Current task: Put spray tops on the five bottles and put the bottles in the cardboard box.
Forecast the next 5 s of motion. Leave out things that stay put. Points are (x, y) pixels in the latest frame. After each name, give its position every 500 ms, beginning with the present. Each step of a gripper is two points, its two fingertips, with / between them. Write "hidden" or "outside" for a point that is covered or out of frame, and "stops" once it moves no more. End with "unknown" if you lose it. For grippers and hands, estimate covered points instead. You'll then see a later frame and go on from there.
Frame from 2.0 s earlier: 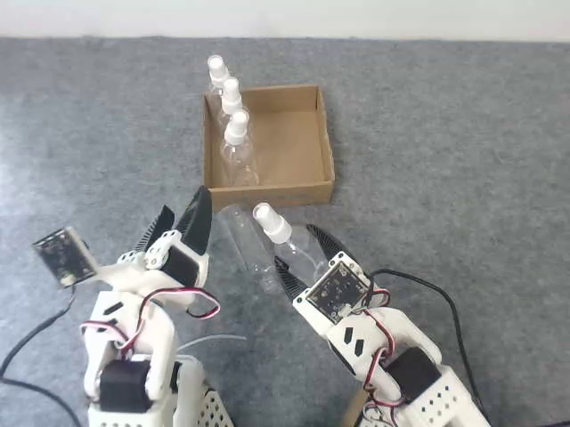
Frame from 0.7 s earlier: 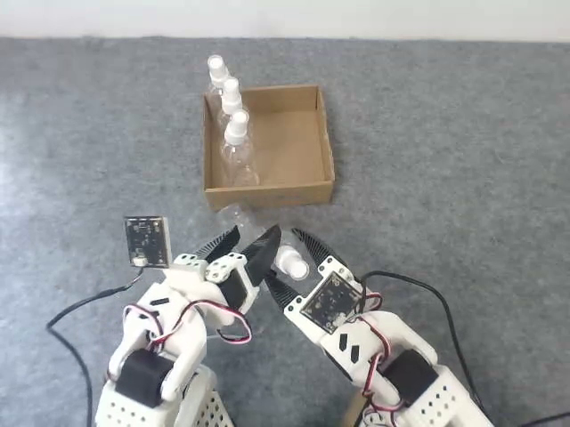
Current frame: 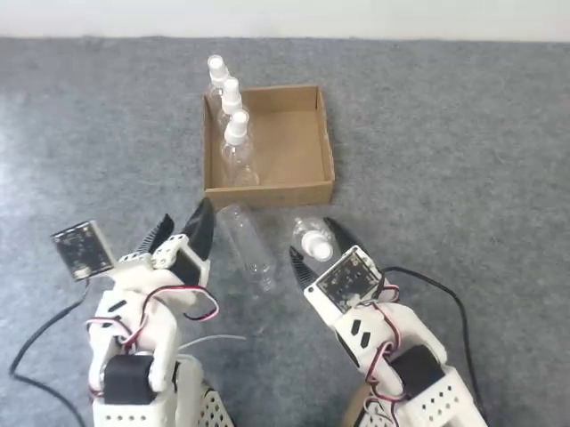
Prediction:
clear bottle with white spray top: (313, 238) (318, 235) (318, 235) (324, 230) (330, 224) (323, 205) (305, 169) (305, 136) (301, 110) (299, 100) (296, 97)
left gripper: (167, 213)/(208, 197) (140, 213)/(166, 200) (142, 223)/(150, 222) (143, 221)/(150, 220) stops
right gripper: (290, 246)/(324, 217) (296, 242)/(330, 214) (296, 242)/(330, 214) (302, 238)/(339, 208) (308, 234)/(347, 202) (301, 213)/(341, 182) (282, 173)/(322, 149) (285, 136)/(324, 120) (283, 113)/(321, 101) (281, 103)/(318, 92) (279, 101)/(316, 90)

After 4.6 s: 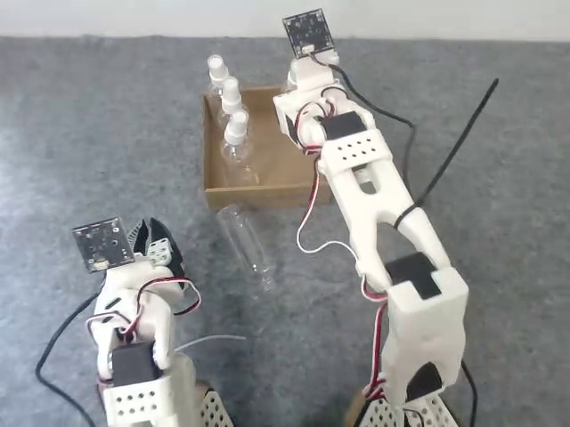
clear bottle with white spray top: (298, 98) (295, 96) (292, 95) (291, 94) (293, 94) (298, 96) (306, 97) stops
right gripper: (281, 101)/(318, 91) (278, 101)/(315, 90) (276, 100)/(313, 90) (275, 100)/(312, 90) (276, 102)/(313, 92) (279, 108)/(317, 99) (281, 112)/(324, 102) (284, 115)/(331, 106) (287, 116)/(330, 106) (289, 119)/(332, 108) (294, 129)/(338, 116)

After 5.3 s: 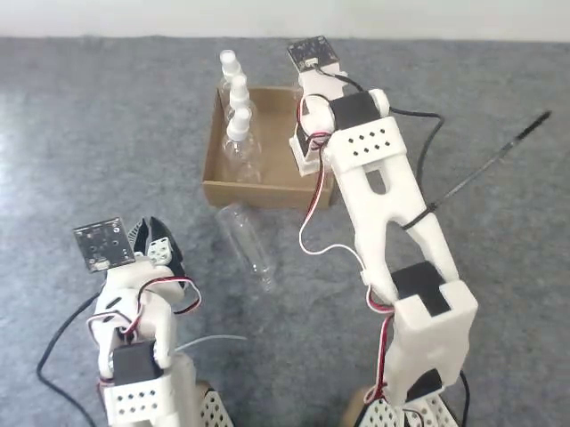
clear bottle without top: (247, 246) (247, 246) (247, 246) (247, 246) (247, 246) (247, 246) (248, 248) (249, 249) (268, 248) (311, 243) (354, 238)
left gripper: (144, 217)/(151, 216) (144, 217)/(151, 216) (134, 222)/(142, 219) (122, 224)/(130, 222) (110, 227)/(118, 225) (98, 230)/(106, 228) (98, 230)/(106, 228) (98, 230)/(106, 228) (97, 230)/(105, 227) (96, 228)/(104, 224) (94, 225)/(102, 222)
right gripper: (299, 139)/(343, 124) (247, 192)/(285, 166) (224, 237)/(256, 206) (225, 245)/(257, 215) (227, 253)/(259, 223) (229, 261)/(260, 231) (232, 262)/(262, 233) (234, 263)/(264, 234) (253, 258)/(283, 237) (295, 244)/(326, 241) (337, 230)/(370, 245)

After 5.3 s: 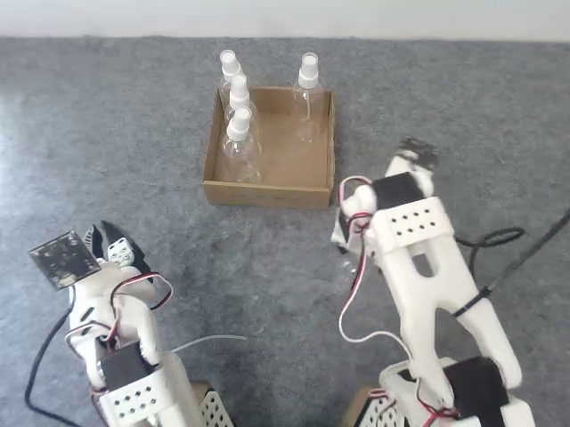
clear bottle without top: (379, 235) (392, 241) (404, 247) (399, 253) (393, 259) stops
right gripper: (362, 222)/(396, 247) (379, 226)/(404, 259) (395, 230)/(412, 271) (390, 230)/(409, 274) (384, 230)/(406, 277) (379, 240)/(412, 269) (373, 251)/(421, 258) (374, 262)/(421, 246) (378, 270)/(415, 238) (379, 277)/(401, 236) (380, 283)/(385, 234)

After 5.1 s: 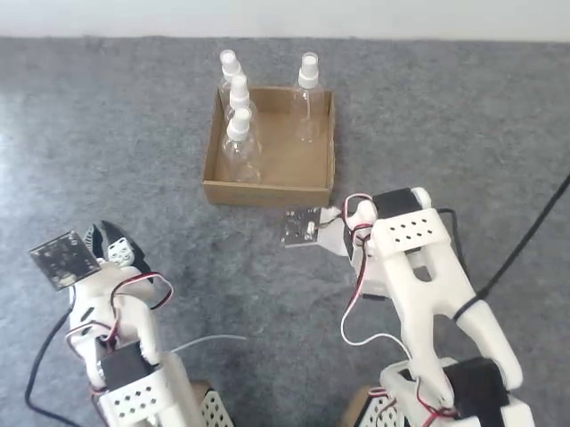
right gripper: (380, 285)/(382, 234) (379, 281)/(389, 238) (379, 278)/(396, 242) (378, 274)/(403, 246) (376, 272)/(404, 247) (384, 276)/(397, 244) (388, 278)/(393, 242) (387, 278)/(394, 242) (383, 277)/(397, 243) stops

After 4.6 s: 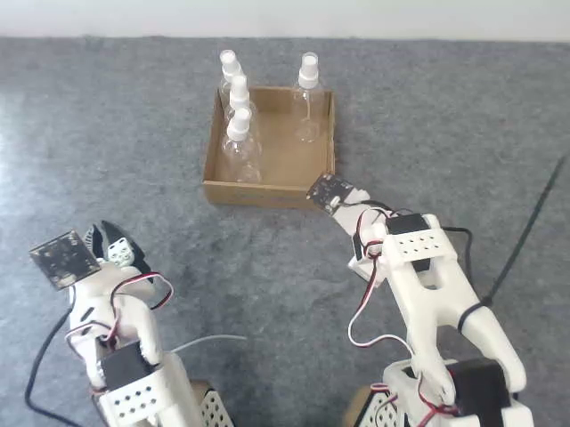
clear bottle without top: hidden hidden hidden hidden hidden hidden hidden (317, 244) (330, 243) (334, 240) (341, 234)
left gripper: (94, 224)/(102, 221) (94, 224)/(102, 221) (94, 224)/(102, 221) (94, 224)/(102, 221) (94, 224)/(102, 221) (94, 224)/(102, 221) (94, 224)/(102, 221) (94, 224)/(102, 221) (102, 233)/(110, 230) (134, 238)/(144, 237) (156, 251)/(165, 252)
right gripper: (377, 273)/(403, 246) (381, 276)/(400, 244) (385, 278)/(396, 242) (372, 268)/(397, 240) (336, 254)/(369, 226) (301, 241)/(337, 211) (279, 235)/(317, 204) (283, 238)/(321, 208) (297, 238)/(332, 209) (301, 232)/(337, 206) (309, 224)/(345, 202)

